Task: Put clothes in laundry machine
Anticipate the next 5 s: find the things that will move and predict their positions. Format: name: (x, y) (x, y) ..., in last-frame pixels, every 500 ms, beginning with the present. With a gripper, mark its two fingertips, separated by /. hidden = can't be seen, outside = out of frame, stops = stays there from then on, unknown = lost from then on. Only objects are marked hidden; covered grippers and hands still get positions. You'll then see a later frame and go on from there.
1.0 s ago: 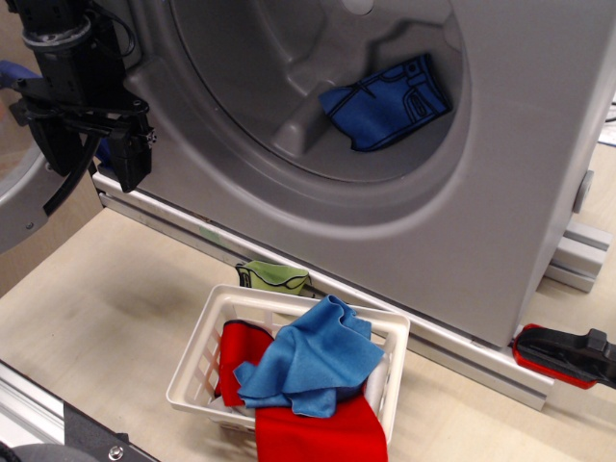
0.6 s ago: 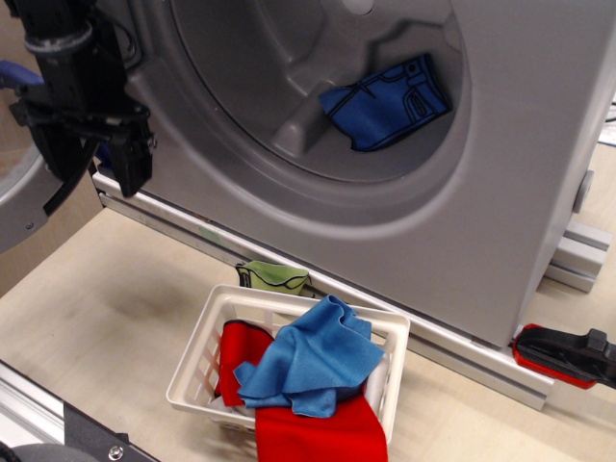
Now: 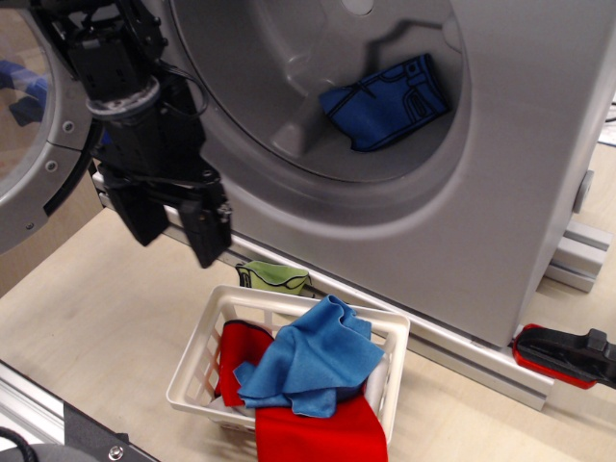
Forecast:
light blue cloth: (312, 359) (312, 359) (312, 360) (309, 360) (299, 334) (286, 275) (272, 165) (284, 120) (329, 96) (335, 102) (336, 107)
black robot gripper: (145, 243)/(208, 265) (227, 321)/(297, 337) (253, 370)/(330, 393) (266, 372)/(320, 393) (277, 354)/(292, 360) (261, 300)/(275, 305) (251, 193)/(265, 199) (267, 147)/(280, 153) (311, 119)/(325, 125) (302, 133)/(346, 142) (274, 149)/(344, 162)

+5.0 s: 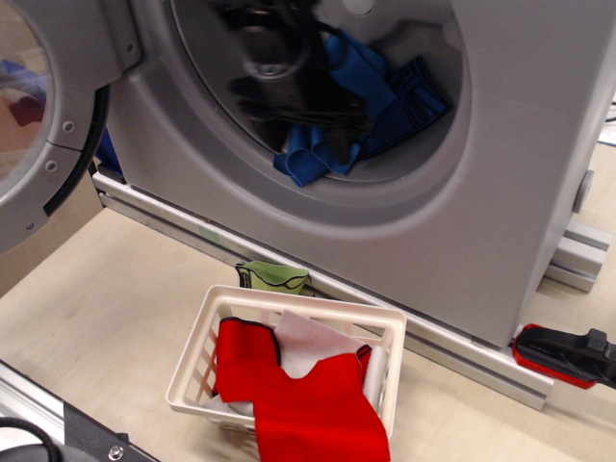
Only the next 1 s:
black robot gripper: (274, 149)/(344, 162) (217, 164)/(285, 183) (192, 165)/(261, 183)

